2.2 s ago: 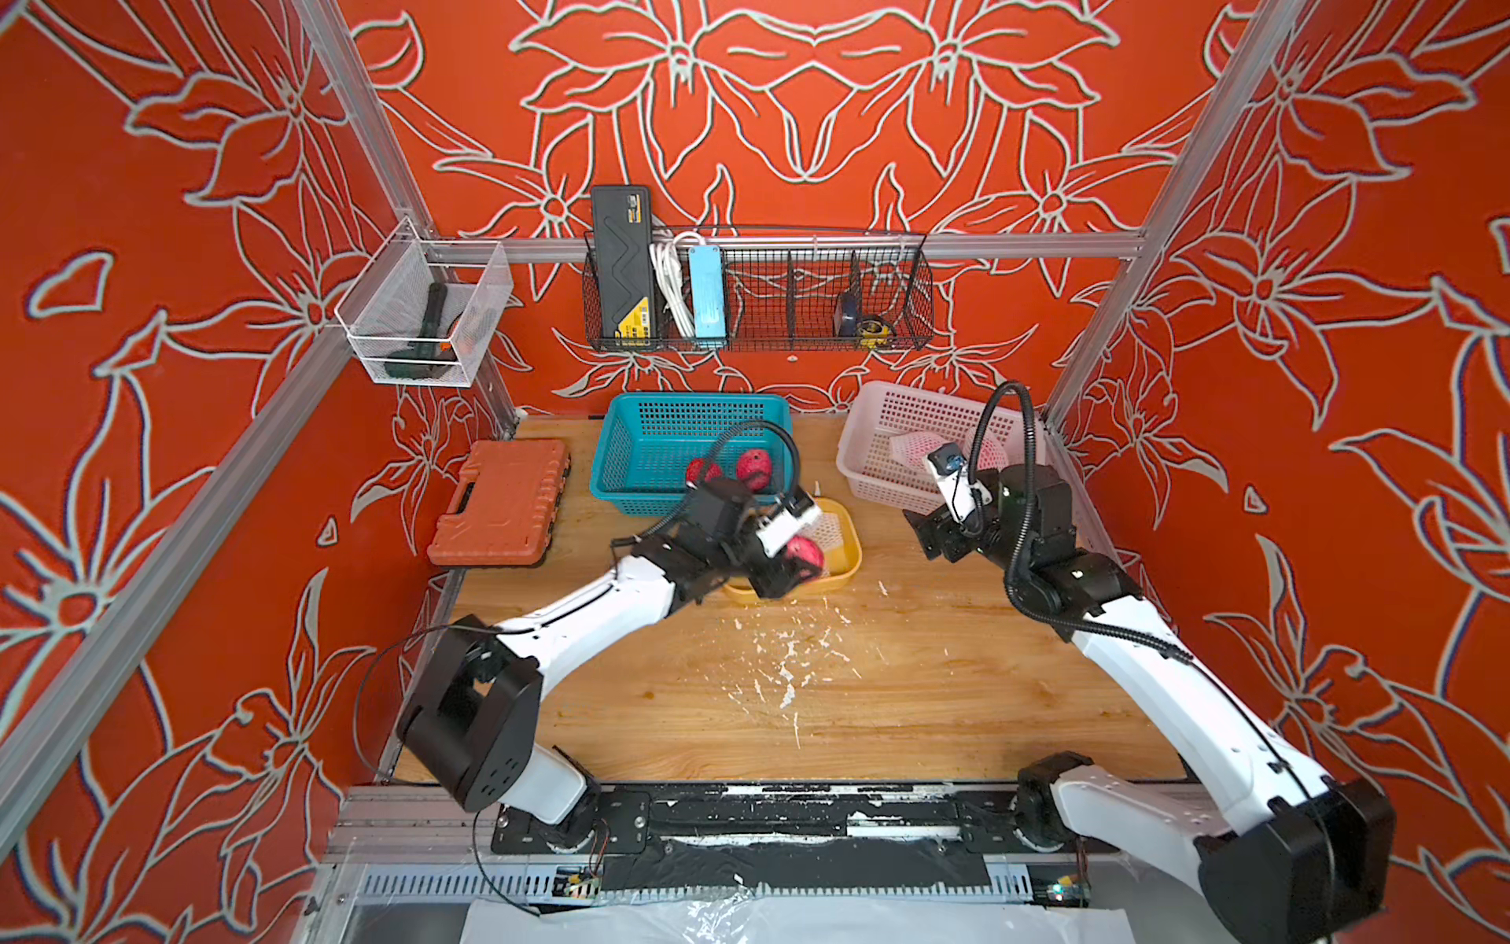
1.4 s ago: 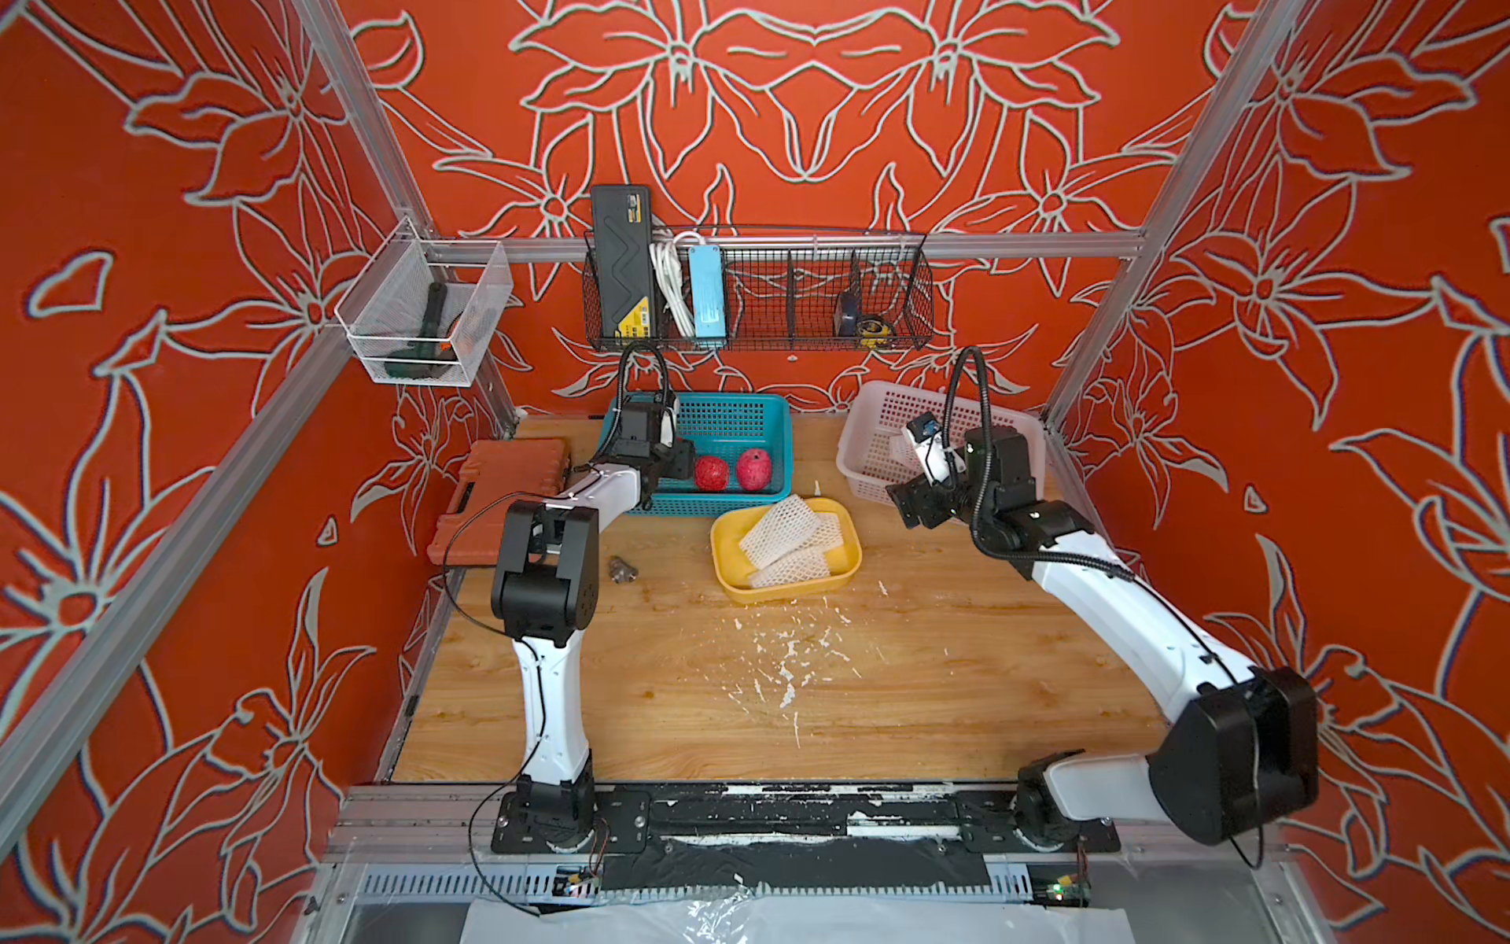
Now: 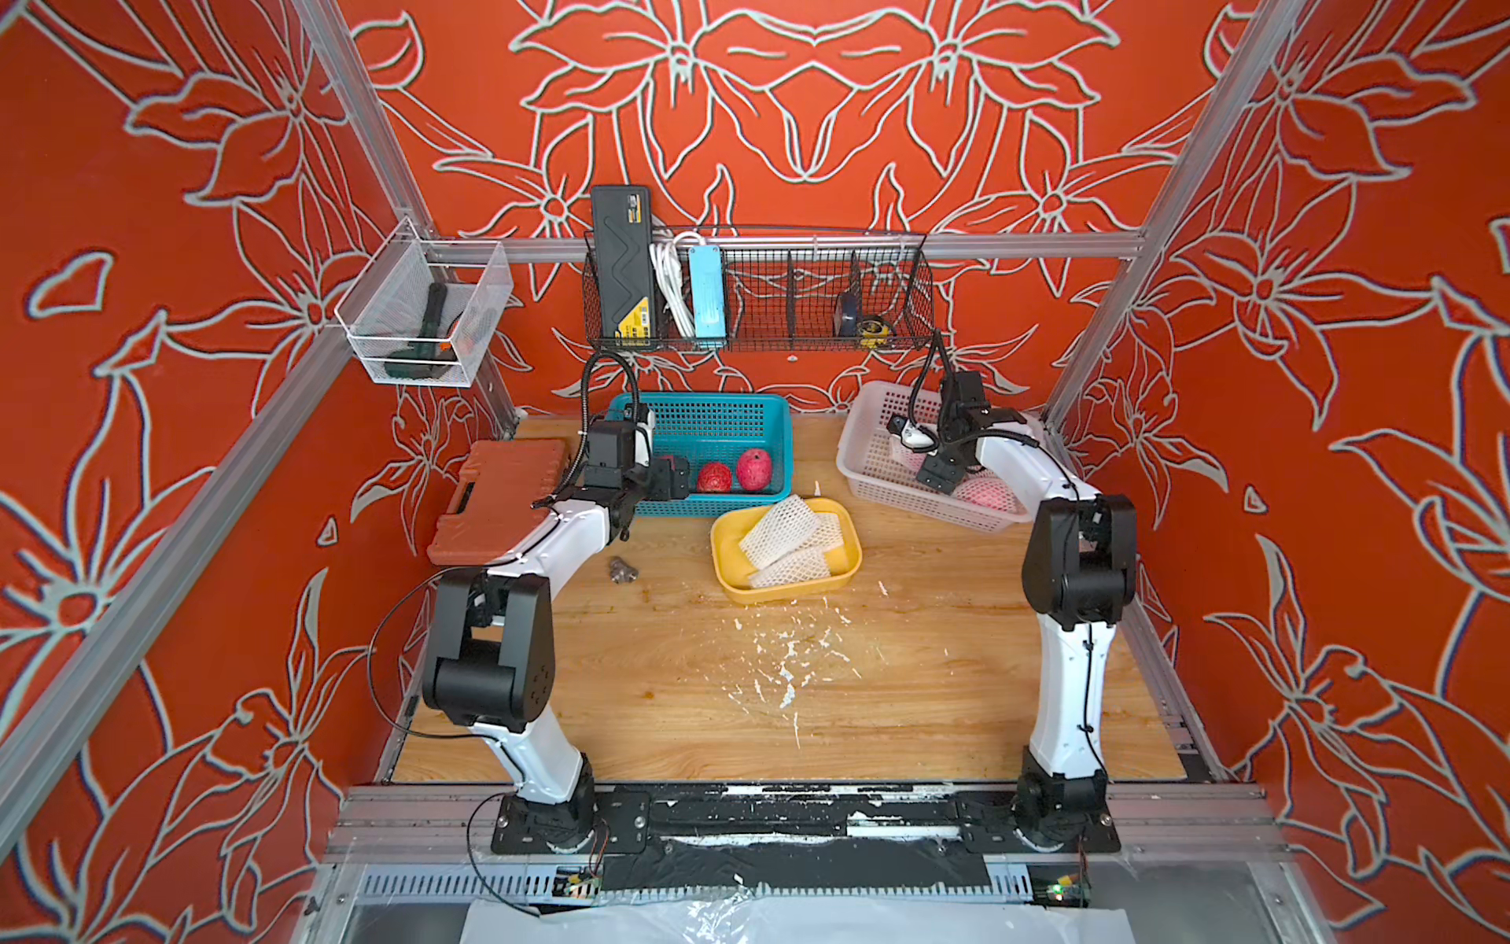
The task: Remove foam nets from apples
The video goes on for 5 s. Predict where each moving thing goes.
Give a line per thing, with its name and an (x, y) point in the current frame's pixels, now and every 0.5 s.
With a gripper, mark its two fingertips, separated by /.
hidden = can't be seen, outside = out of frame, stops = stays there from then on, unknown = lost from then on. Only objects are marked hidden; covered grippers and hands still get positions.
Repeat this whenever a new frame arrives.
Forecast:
red apple: (908, 448) (907, 447) (907, 445) (907, 435) (908, 414) (882, 464) (849, 552) (814, 607) (799, 625) stops
white foam net: (908, 448) (907, 447) (907, 445) (907, 435) (908, 414) (885, 465) (854, 554) (819, 607) (804, 625) stops
left gripper: (689, 491)/(687, 463) (695, 494)/(693, 464) (702, 496)/(699, 466) (707, 500)/(705, 470) (712, 504)/(710, 476) (712, 526)/(715, 494) (706, 553)/(715, 518) (701, 573)/(713, 536) (706, 586)/(720, 550) (715, 604)/(736, 572) (724, 622)/(750, 591)
right gripper: (920, 477)/(890, 430) (917, 473)/(888, 429) (915, 469)/(886, 428) (916, 459)/(888, 417) (922, 437)/(898, 393) (886, 490)/(883, 445) (845, 582)/(864, 537) (812, 635)/(833, 585) (797, 656)/(818, 604) stops

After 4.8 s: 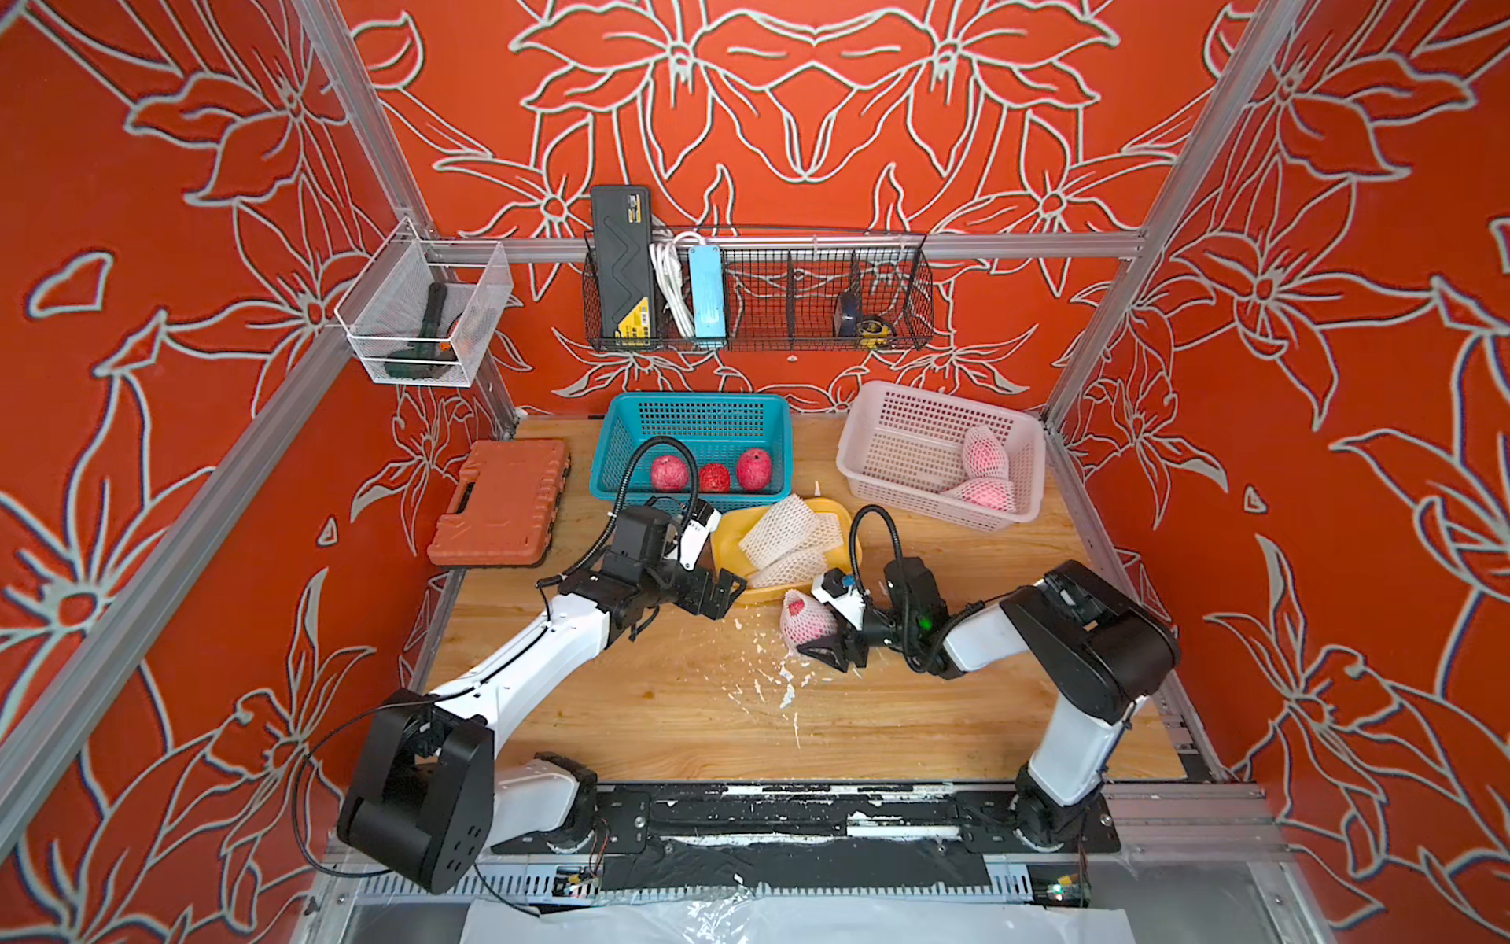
left gripper: (720, 614)/(743, 583) (731, 635)/(760, 604) (739, 644)/(767, 614) (736, 642)/(764, 611) (750, 635)/(767, 618) (757, 637)/(762, 628) (760, 631)/(764, 623) (762, 626)/(768, 619) (766, 625)/(776, 616) (771, 624)/(784, 614) (776, 623)/(793, 611)
right gripper: (797, 649)/(821, 599) (802, 649)/(823, 597) (809, 637)/(830, 599) (812, 637)/(833, 607) (816, 640)/(830, 625) (828, 623)/(833, 616) (828, 623)/(833, 618) (820, 650)/(825, 616) (811, 647)/(816, 615) (800, 636)/(807, 613) (790, 625)/(797, 611)

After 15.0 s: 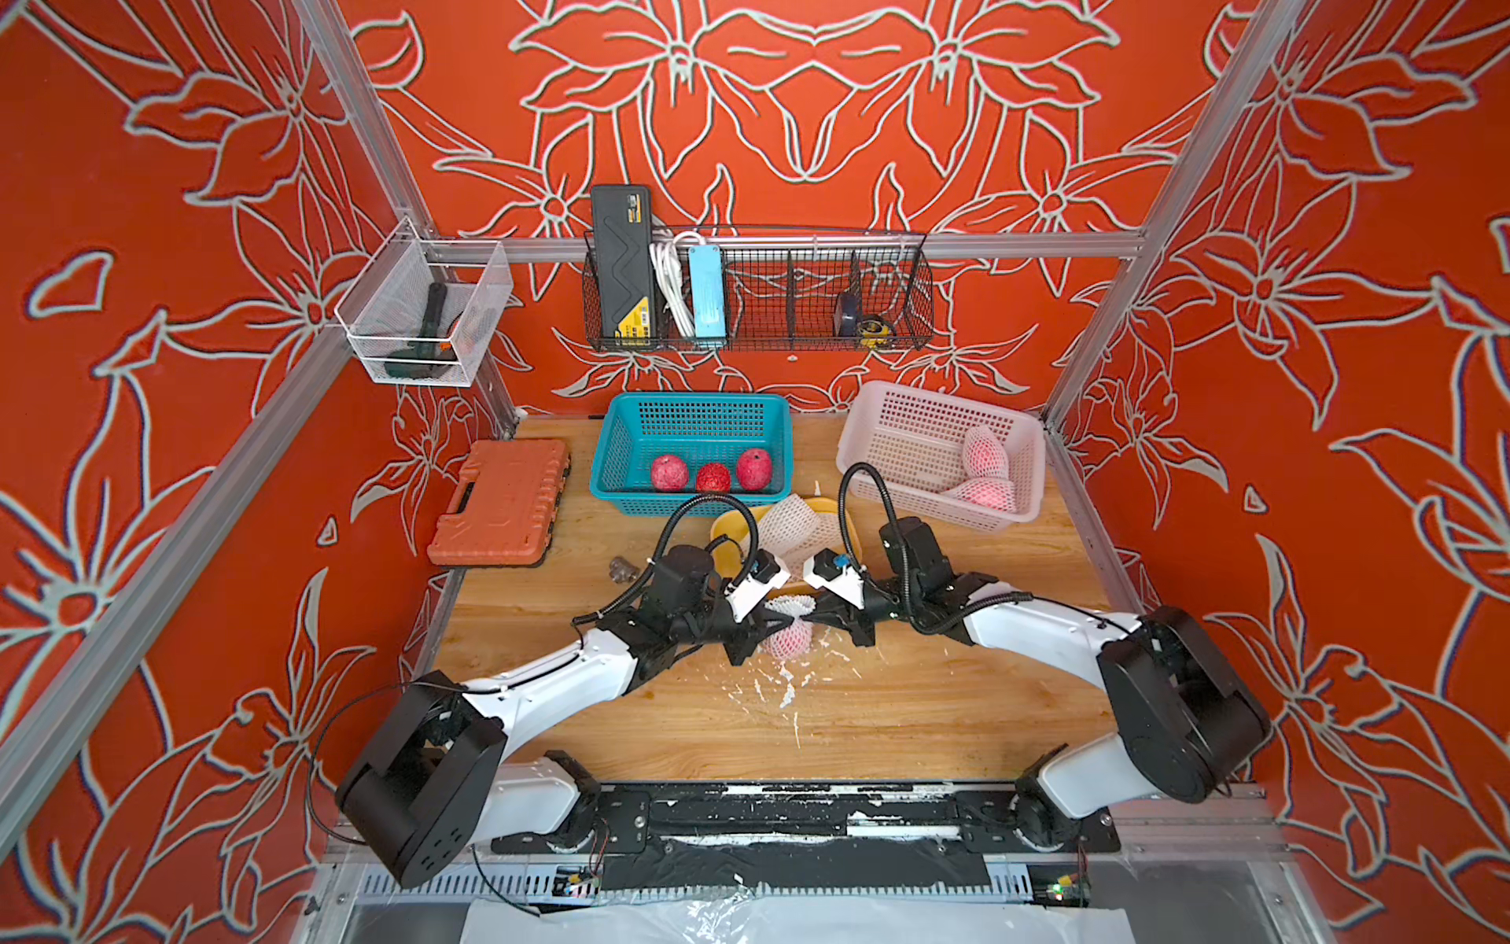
red apple: (790, 635) (802, 632) (807, 632) (805, 631) (805, 630) (805, 630) (805, 630) (805, 631) (805, 632) (749, 516) hidden
white foam net: (790, 625) (795, 623) (795, 616) (809, 564) (807, 546) (801, 559) (814, 557) stops
left gripper: (788, 625)/(795, 618) (786, 628)/(793, 621) (788, 630)/(795, 623) (753, 619)/(777, 585) (728, 625)/(761, 576) (732, 657)/(767, 615) (764, 701)/(802, 673) (786, 680)/(809, 651) (807, 658)/(816, 630) (751, 547)/(764, 521) (713, 498)/(724, 472)
right gripper: (800, 618)/(807, 611) (800, 616)/(807, 609) (802, 616)/(809, 609) (827, 571)/(831, 563) (829, 560)/(830, 544) (825, 572)/(828, 550) (852, 562)/(864, 543) (860, 572)/(872, 548) (868, 583)/(880, 552) (865, 580)/(883, 562) (868, 571)/(883, 556)

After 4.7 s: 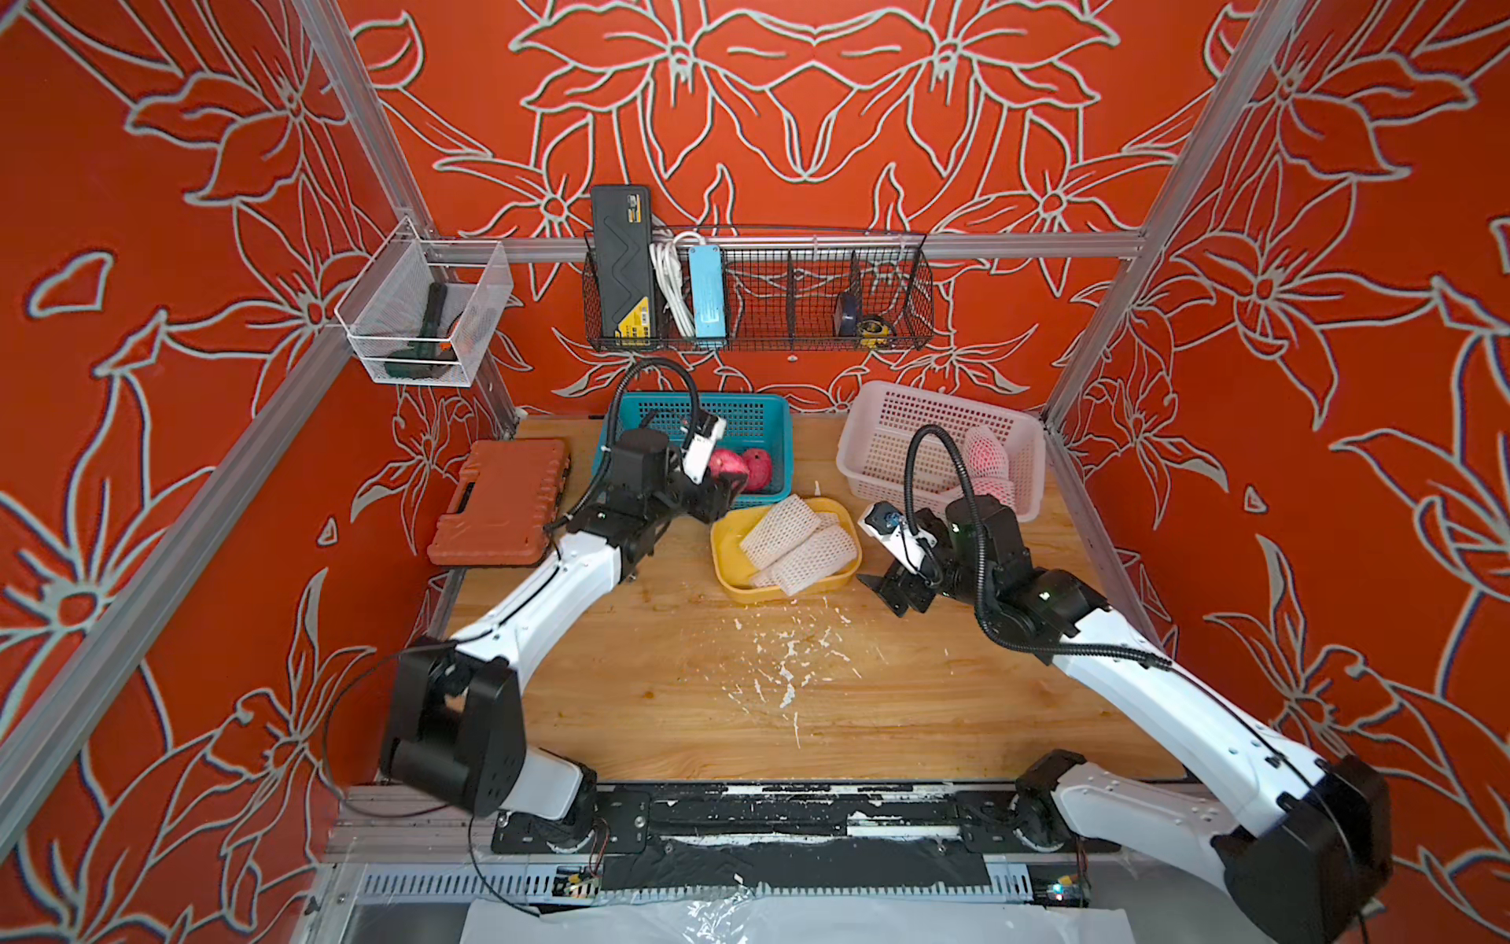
red apple: (727, 470) hidden hidden hidden hidden hidden hidden hidden hidden hidden (649, 477)
apple in foam net: (984, 453) (984, 453) (984, 453) (984, 453) hidden (984, 453) (984, 458) (981, 455) (964, 424) (920, 438) (867, 571)
left gripper: (729, 503)/(743, 477) (703, 495)/(711, 469) (676, 488)/(678, 462) (665, 484)/(663, 457) (677, 486)/(675, 455) (715, 522)/(722, 486) (717, 514)/(724, 479) (716, 521)/(726, 487) (714, 529)/(724, 494) (709, 549)/(723, 510) (700, 583)/(720, 539)
right gripper: (864, 578)/(885, 566) (871, 565)/(882, 549) (878, 553)/(879, 532) (884, 520)/(878, 495) (887, 455)/(878, 427) (960, 455)/(951, 425) (960, 470)/(953, 439) (958, 471)/(955, 438) (946, 447)/(949, 410) (907, 474)/(921, 431) (857, 604)/(881, 560)

